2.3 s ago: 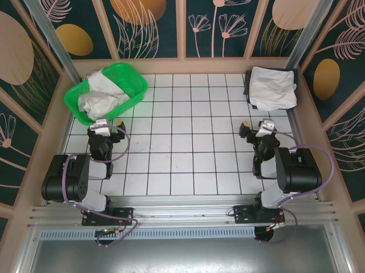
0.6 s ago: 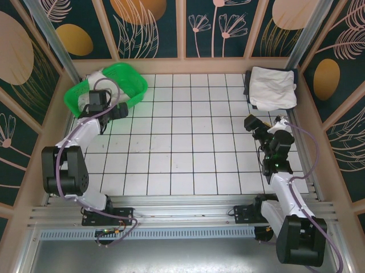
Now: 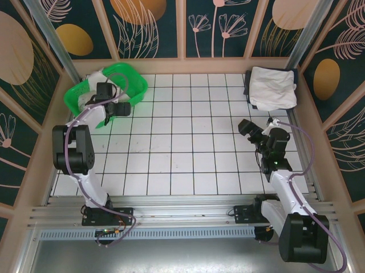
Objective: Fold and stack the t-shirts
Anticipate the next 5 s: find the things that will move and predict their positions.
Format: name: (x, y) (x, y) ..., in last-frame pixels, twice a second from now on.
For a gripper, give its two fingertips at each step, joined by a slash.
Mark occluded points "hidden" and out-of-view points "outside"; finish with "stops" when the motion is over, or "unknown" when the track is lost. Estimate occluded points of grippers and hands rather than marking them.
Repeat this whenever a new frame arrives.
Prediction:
white t-shirt with robot arm print: (102, 97) (99, 97) (91, 107) (91, 106) (90, 104) (90, 99) (95, 82) (149, 96) (183, 132) (185, 141) (182, 141)
green plastic basket: (106, 94) (103, 94) (92, 101) (92, 99) stops
robot's left gripper: (110, 108)/(126, 109) (115, 104)/(123, 105) (118, 97)/(120, 97) (115, 94)/(119, 94) (95, 94)/(111, 90) (89, 109)/(94, 107) (86, 70)/(86, 70) (124, 33)/(125, 33) (138, 118)/(154, 111) (162, 117)/(177, 117) (158, 119)/(158, 119)
robot's right gripper: (243, 121)/(256, 129) (241, 121)/(255, 129) (241, 121)/(255, 129) (243, 121)/(256, 129) (244, 122)/(258, 130) (240, 124)/(254, 132) (237, 125)/(247, 130) (238, 121)/(248, 126) (214, 141)/(228, 146) (179, 164)/(194, 161) (202, 159)/(205, 159)

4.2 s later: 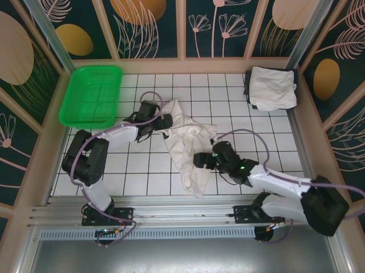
white t-shirt with robot arm print: (186, 141) (184, 141) (182, 141) (181, 141) (180, 141) (182, 139) (185, 137) (184, 132) (181, 123) (179, 117) (179, 118)
robot's left gripper: (150, 123)/(168, 120) (164, 119)/(169, 120) (146, 121)/(156, 120) (167, 127)/(179, 133) (176, 134)/(178, 136) (159, 100)/(159, 100) (110, 83)/(110, 83) (117, 80)/(117, 80) (85, 46)/(86, 46) (124, 121)/(124, 121) (122, 119)/(122, 119)
robot's right gripper: (196, 156)/(211, 156) (184, 164)/(194, 162) (208, 156)/(212, 156) (190, 177)/(200, 173) (191, 176)/(194, 174) (220, 143)/(220, 143) (245, 112)/(245, 112) (253, 107)/(253, 107) (253, 77)/(253, 77) (224, 107)/(234, 110) (205, 140)/(215, 140)

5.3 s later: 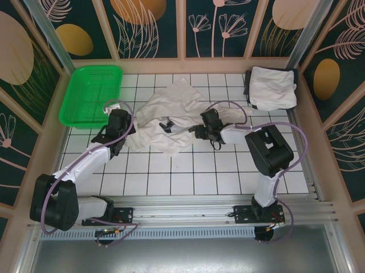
robot's left gripper: (124, 121)/(124, 121) (119, 121)/(120, 121) (114, 120)/(114, 120) (110, 125)/(129, 121) (137, 133)/(152, 133) (138, 132)/(138, 132) (137, 116)/(137, 116) (128, 110)/(128, 110) (129, 117)/(146, 116) (115, 121)/(135, 116) (124, 124)/(137, 121)
robot's right gripper: (199, 132)/(207, 132) (195, 120)/(195, 120) (206, 100)/(216, 100) (196, 134)/(205, 132) (213, 134)/(213, 134) (219, 126)/(227, 125) (206, 137)/(212, 136) (215, 122)/(215, 122) (235, 114)/(244, 115) (201, 135)/(211, 134) (199, 138)/(207, 136)

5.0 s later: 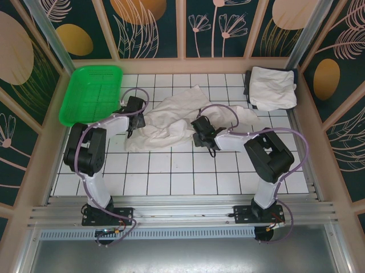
white t-shirt with robot arm print: (183, 122) (183, 121) (180, 119) (177, 117) (173, 90) (176, 88) (185, 126) (185, 128) (185, 130) stops
robot's left gripper: (124, 124)/(137, 121) (132, 113)/(132, 113) (113, 83)/(113, 83) (74, 56)/(74, 56) (113, 9)/(113, 9) (94, 74)/(94, 74) (116, 142)/(127, 138) (136, 129)/(146, 125) (137, 157)/(143, 153) (130, 157)/(138, 151) (147, 122)/(156, 118)
robot's right gripper: (199, 138)/(207, 136) (210, 136)/(210, 136) (224, 109)/(224, 109) (234, 87)/(234, 87) (236, 56)/(236, 56) (237, 98)/(238, 98) (226, 132)/(232, 133) (214, 134)/(223, 136) (229, 143)/(238, 148) (225, 118)/(235, 123) (221, 99)/(225, 100)

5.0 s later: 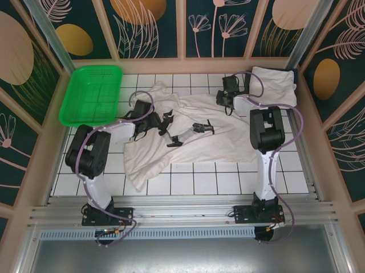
robot's left gripper: (147, 123)/(156, 119) (131, 130)/(140, 125) (132, 121)/(143, 115) (138, 92)/(153, 91) (143, 87)/(152, 90) (137, 96)/(150, 101) (141, 91)/(152, 96) (146, 92)/(146, 92) (142, 95)/(150, 99) (142, 94)/(146, 97) (138, 88)/(138, 88)
robot's right gripper: (221, 99)/(225, 100) (229, 97)/(232, 98) (229, 98)/(235, 100) (214, 140)/(221, 141) (219, 147)/(226, 149) (231, 148)/(238, 152) (230, 149)/(237, 153) (231, 149)/(238, 153) (233, 149)/(240, 153) (233, 149)/(240, 153) (235, 153)/(241, 157)

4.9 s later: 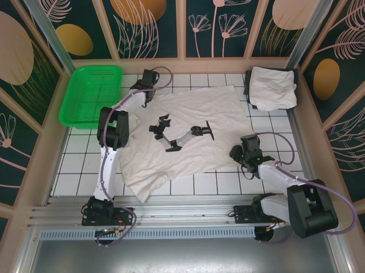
robot's left gripper: (141, 90)/(141, 90) (121, 75)/(128, 74) (138, 92)/(147, 91) (151, 94)/(159, 91) (152, 99)/(166, 97) (135, 139)/(153, 136) (141, 178)/(157, 174) (146, 189)/(160, 189) (140, 181)/(153, 180) (146, 175)/(149, 175) (157, 165)/(157, 165)
robot's right gripper: (234, 151)/(240, 155) (234, 154)/(240, 157) (228, 140)/(234, 143) (225, 161)/(232, 165) (230, 152)/(239, 157) (241, 149)/(253, 158) (244, 152)/(257, 162) (248, 149)/(260, 161) (249, 148)/(261, 160) (253, 149)/(265, 160) (251, 153)/(262, 166)

